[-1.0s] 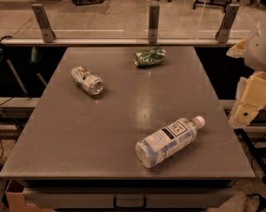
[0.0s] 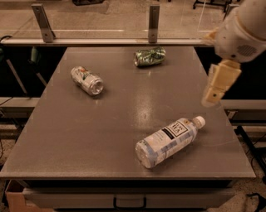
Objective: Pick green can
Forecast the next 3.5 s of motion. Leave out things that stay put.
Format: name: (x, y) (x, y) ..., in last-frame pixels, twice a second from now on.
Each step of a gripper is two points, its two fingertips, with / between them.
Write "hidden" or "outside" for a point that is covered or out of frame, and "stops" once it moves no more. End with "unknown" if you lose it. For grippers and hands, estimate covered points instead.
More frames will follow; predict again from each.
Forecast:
robot gripper: (207, 104)/(203, 40) (175, 84)/(175, 27) (149, 73)/(149, 24) (147, 71)/(148, 34) (145, 70)/(147, 45) (143, 68)/(145, 51) (142, 69)/(144, 51) (141, 69)/(142, 51)

